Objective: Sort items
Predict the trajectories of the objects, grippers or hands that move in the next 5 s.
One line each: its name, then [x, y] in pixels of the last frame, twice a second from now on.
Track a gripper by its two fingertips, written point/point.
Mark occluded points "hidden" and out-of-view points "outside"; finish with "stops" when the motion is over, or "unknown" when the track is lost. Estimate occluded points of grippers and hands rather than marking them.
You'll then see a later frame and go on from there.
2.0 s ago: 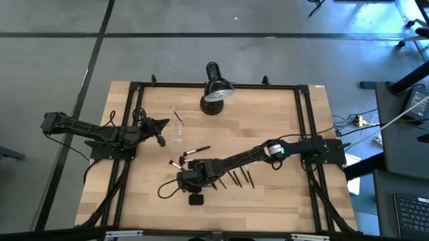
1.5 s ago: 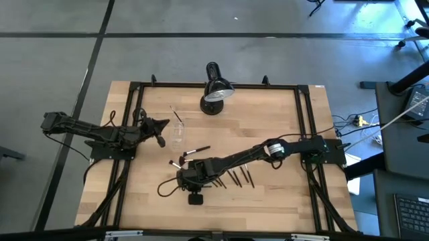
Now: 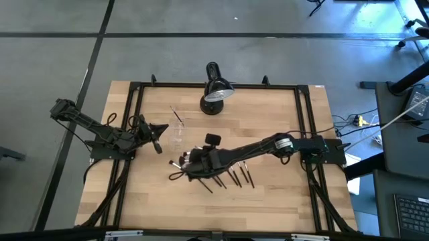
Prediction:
slim makeup brush with brown tip: [206, 155] [217, 152] [195, 140] [187, 130] [179, 119] [173, 112] stops
robot's right gripper: [205, 151]/[205, 150] [216, 150]/[216, 148] [193, 138]/[193, 137] [181, 117]/[181, 116] [169, 107]/[170, 106] [168, 107]/[169, 106] [171, 112]/[174, 108] [184, 144]/[185, 139] [205, 169]/[205, 164] [195, 153]/[195, 147] [196, 154]/[195, 148]

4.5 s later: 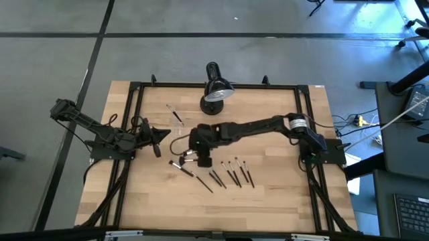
thick makeup brush with silver ferrule: [196, 151] [196, 151] [196, 151] [196, 149] [199, 150] [199, 148] [189, 144] [175, 141] [179, 136] [183, 135] [184, 135]
robot's left gripper: [171, 131]/[171, 131] [171, 131]/[171, 131] [171, 131]/[171, 131] [171, 131]/[171, 131] [170, 132]/[170, 133] [171, 134]/[171, 135] [171, 136]/[171, 136] [172, 139]/[172, 139] [173, 139]/[173, 139] [176, 133]/[177, 139] [177, 129]/[179, 137]
robot's right gripper: [195, 153]/[195, 147] [196, 154]/[195, 148] [199, 152]/[199, 147] [200, 151]/[200, 149] [206, 154]/[206, 152] [205, 151]/[205, 149] [195, 149]/[195, 147] [177, 142]/[177, 140] [182, 139]/[182, 137] stops

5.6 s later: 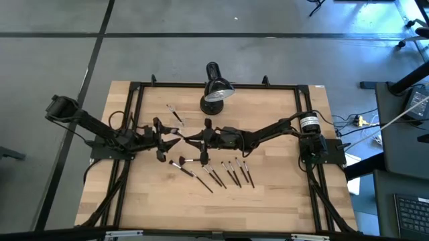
thick makeup brush with silver ferrule: [183, 137] [183, 137] [183, 137] [182, 135] [178, 127] [176, 122] [176, 124] [175, 125] stops
robot's left gripper: [179, 129]/[181, 138] [179, 130]/[180, 135] [181, 131]/[181, 136] [181, 132]/[182, 134] [180, 124]/[181, 126] [174, 117]/[176, 119] [174, 119]/[176, 120] [174, 120]/[177, 122] [168, 113]/[174, 118] [164, 112]/[170, 116] [164, 113]/[170, 119]
robot's right gripper: [186, 142]/[186, 139] [186, 142]/[186, 139] [186, 142]/[186, 139] [186, 142]/[186, 139] [188, 141]/[190, 136] [191, 144]/[195, 137] [192, 147]/[194, 140] [192, 158]/[193, 151] [195, 162]/[196, 154] [195, 165]/[195, 157] [183, 166]/[186, 159]

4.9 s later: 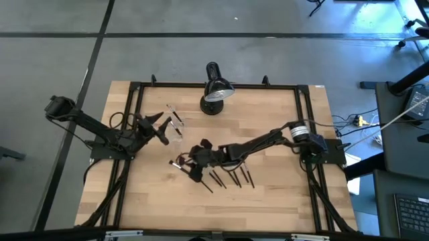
thick makeup brush with round black head: [181, 168] [181, 168] [181, 169] [182, 169] [184, 168] [185, 166] [189, 158] [200, 142] [193, 143] [191, 142] [192, 140]
robot's left gripper: [164, 113]/[170, 118] [165, 114]/[171, 120] [165, 115]/[171, 120] [165, 115]/[171, 121] [164, 117]/[170, 123] [164, 120]/[170, 126] [163, 121]/[168, 128] [163, 122]/[168, 128] [163, 122]/[168, 128] [177, 134]/[178, 142] [182, 136]/[182, 146]
robot's right gripper: [185, 165]/[188, 158] [181, 174]/[184, 167] [184, 174]/[186, 169] [185, 171]/[185, 168] [189, 170]/[189, 169] [189, 171]/[190, 169] [192, 162]/[193, 160] [212, 145]/[213, 144] [205, 150]/[206, 148] [198, 148]/[199, 146] [197, 145]/[198, 143]

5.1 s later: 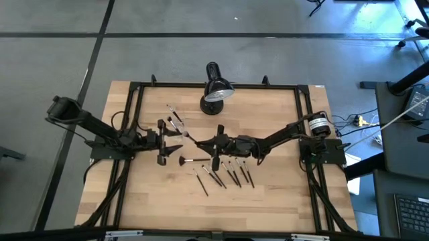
thick makeup brush with round black head: [192, 139] [192, 139] [188, 134] [184, 129] [180, 125] [175, 123] [175, 125] [172, 126] [165, 124] stops
robot's left gripper: [182, 134]/[183, 144] [194, 135]/[194, 145] [193, 137]/[193, 142] [193, 139]/[193, 141] [184, 122]/[186, 124] [176, 121]/[177, 122] [176, 121]/[177, 122] [171, 123]/[172, 125] [169, 120]/[170, 122] [162, 121]/[164, 122] [163, 118]/[165, 119]
robot's right gripper: [197, 145]/[198, 143] [197, 145]/[198, 143] [197, 146]/[198, 144] [197, 145]/[198, 142] [199, 149]/[201, 144] [200, 157]/[201, 152] [199, 156]/[200, 152] [198, 158]/[199, 154] [198, 158]/[199, 154] [198, 158]/[199, 154] [195, 164]/[194, 159]

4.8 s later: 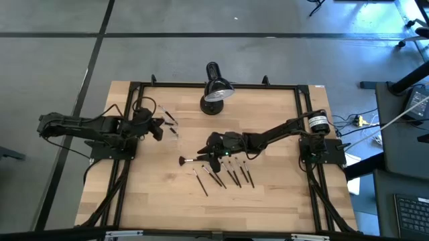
fan makeup brush: [194, 160] [194, 160] [194, 160] [194, 160] [194, 160] [194, 160] [194, 160] [194, 160] [195, 159] [200, 156] [209, 145]
robot's left gripper: [162, 119]/[163, 121] [165, 115]/[169, 119] [172, 137]/[173, 143] [171, 134]/[173, 138] [159, 113]/[163, 116] [160, 108]/[163, 110] [167, 111]/[170, 114] [168, 110]/[172, 114] [169, 111]/[173, 116] [170, 112]/[174, 117] [170, 116]/[174, 121]
robot's right gripper: [197, 158]/[197, 153] [192, 156]/[192, 150] [200, 147]/[202, 141] [200, 146]/[202, 141] [199, 146]/[201, 140] [199, 157]/[199, 151] [197, 162]/[197, 156] [195, 161]/[195, 156] [197, 161]/[197, 157] [202, 156]/[202, 154] [211, 146]/[212, 144]

